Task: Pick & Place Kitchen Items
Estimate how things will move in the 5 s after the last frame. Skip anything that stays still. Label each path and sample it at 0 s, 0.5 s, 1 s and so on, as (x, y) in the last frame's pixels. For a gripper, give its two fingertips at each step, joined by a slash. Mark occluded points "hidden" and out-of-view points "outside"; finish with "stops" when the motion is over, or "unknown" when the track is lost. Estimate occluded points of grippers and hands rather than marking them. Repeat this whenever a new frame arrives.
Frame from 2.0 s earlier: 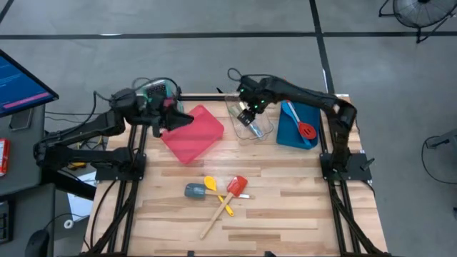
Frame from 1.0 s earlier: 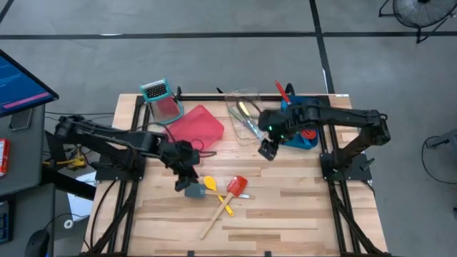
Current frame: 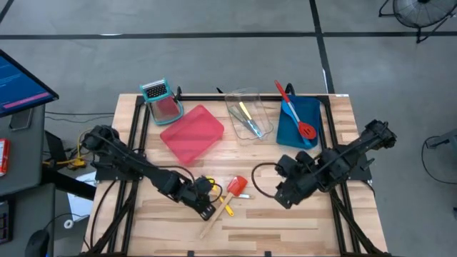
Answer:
red spatula with wooden handle: (224, 205) (224, 205) (224, 205) (224, 205) (224, 205) (224, 205) (225, 204) (227, 196) (180, 156) (125, 149) (84, 150)
robot's left gripper: (205, 203)/(208, 206) (211, 207)/(214, 209) (214, 209)/(217, 212) (214, 208)/(220, 214) (214, 209)/(220, 216) (214, 212)/(219, 217) (217, 211)/(218, 212) (219, 207)/(220, 208) (184, 179)/(183, 180) (121, 177)/(116, 179) (97, 176)/(92, 178)
robot's right gripper: (276, 187)/(283, 176) (281, 195)/(287, 184) (282, 195)/(288, 184) (282, 195)/(288, 184) (280, 196)/(287, 185) (280, 196)/(287, 185) (280, 196)/(286, 184) (280, 196)/(286, 184) (272, 191)/(279, 180) (233, 184)/(235, 168) (229, 174)/(232, 160)

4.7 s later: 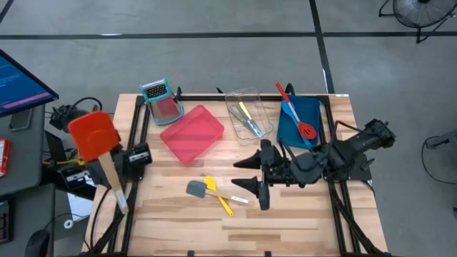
red spatula with wooden handle: (101, 156) (72, 146) (74, 138) (78, 116) (122, 83) (178, 82) (189, 109) (192, 122) (191, 128) (189, 133) (188, 136)
robot's left gripper: (115, 182)/(110, 183) (96, 175)/(90, 177) (98, 170)/(92, 172) (91, 153)/(85, 155) (155, 84)/(155, 87) (188, 98)/(190, 100) (188, 119)/(190, 120) (184, 137)/(185, 139) (179, 140)/(180, 141) (180, 141)/(181, 142) (182, 140)/(184, 142)
robot's right gripper: (231, 180)/(234, 165) (227, 172)/(229, 158) (223, 156)/(225, 143) (221, 138)/(223, 127) (221, 129)/(224, 118) (223, 132)/(226, 121) (224, 135)/(227, 124) stops

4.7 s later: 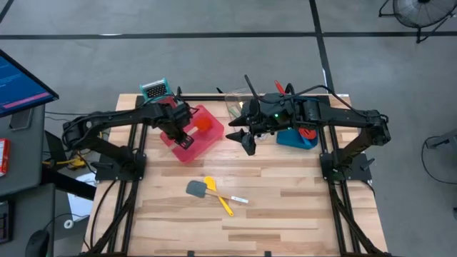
robot's left gripper: (181, 140)/(183, 141) (182, 138)/(184, 140) (182, 135)/(187, 140) (177, 135)/(180, 139) (175, 141)/(177, 145) (176, 146)/(177, 151) stops
robot's right gripper: (226, 136)/(229, 125) (226, 136)/(229, 125) (227, 137)/(230, 126) (236, 144)/(240, 134) (235, 176)/(240, 166) (233, 198)/(238, 188) (227, 201)/(233, 192) (229, 201)/(234, 191) (228, 202)/(233, 192) (232, 206)/(237, 196) (234, 200)/(235, 198)

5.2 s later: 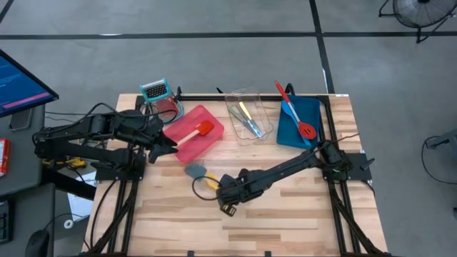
grey spatula with wooden handle: (213, 182) (212, 137) (204, 111) (204, 109) (203, 107) (202, 106) (200, 107) (200, 108) (192, 105) (157, 102) (128, 99)
robot's left gripper: (176, 146)/(177, 151) (180, 137)/(178, 142) (199, 128)/(196, 134) (205, 124)/(202, 131) (209, 123)/(205, 131) (212, 123)/(209, 131) (212, 126)/(210, 131) (210, 128)/(210, 130) (206, 126)/(205, 128) (176, 126)/(174, 127) (140, 126)/(137, 127)
robot's right gripper: (230, 195)/(232, 193) (226, 162)/(228, 160) (210, 139)/(212, 137) (209, 138)/(211, 136) (206, 134)/(208, 132) (204, 134)/(206, 132) (203, 138)/(205, 135) (203, 138)/(205, 135) (210, 145)/(216, 136) (229, 162)/(233, 146) (229, 166)/(232, 149)

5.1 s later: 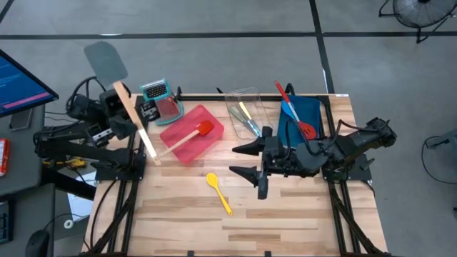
grey spatula with wooden handle: (123, 98) (135, 79) (171, 84) (178, 78) (185, 86) (193, 111) (185, 122) (182, 126) (181, 129) (183, 133) (184, 132)
robot's left gripper: (141, 124)/(138, 126) (168, 92)/(168, 95) (188, 78)/(190, 80) (185, 76)/(187, 78) (177, 78)/(179, 79) (199, 114)/(200, 116) (180, 132)/(181, 134) (173, 138)/(174, 139) (170, 137)/(172, 139) (173, 135)/(174, 137) (175, 135)/(176, 137)
robot's right gripper: (229, 166)/(233, 149) (229, 166)/(232, 149) (228, 163)/(232, 147) (228, 162)/(232, 146) (226, 154)/(231, 139) (226, 152)/(230, 137) (225, 149)/(231, 134) (226, 149)/(231, 135) (226, 148)/(232, 133) stops

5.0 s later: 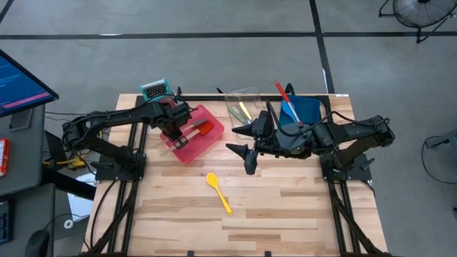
yellow spoon: (218, 193) (218, 193) (218, 193) (218, 193) (218, 193) (218, 193) (218, 193) (221, 192) (219, 186) (209, 167) (191, 168)
robot's left gripper: (175, 135)/(176, 137) (175, 134)/(178, 137) (176, 131)/(180, 136) (178, 127)/(180, 131) (169, 130)/(168, 134) (169, 132)/(168, 135) (169, 132)/(168, 135) (169, 131)/(168, 135) (169, 131)/(168, 135) (169, 131)/(168, 135) (170, 125)/(169, 130)
robot's right gripper: (226, 144)/(232, 130) (226, 144)/(232, 130) (226, 144)/(232, 130) (222, 154)/(229, 142) (218, 178)/(226, 167) (219, 197)/(227, 188) (219, 200)/(228, 192) (223, 196)/(228, 191) (224, 191)/(225, 190) (221, 166)/(222, 165) (233, 132)/(233, 132)

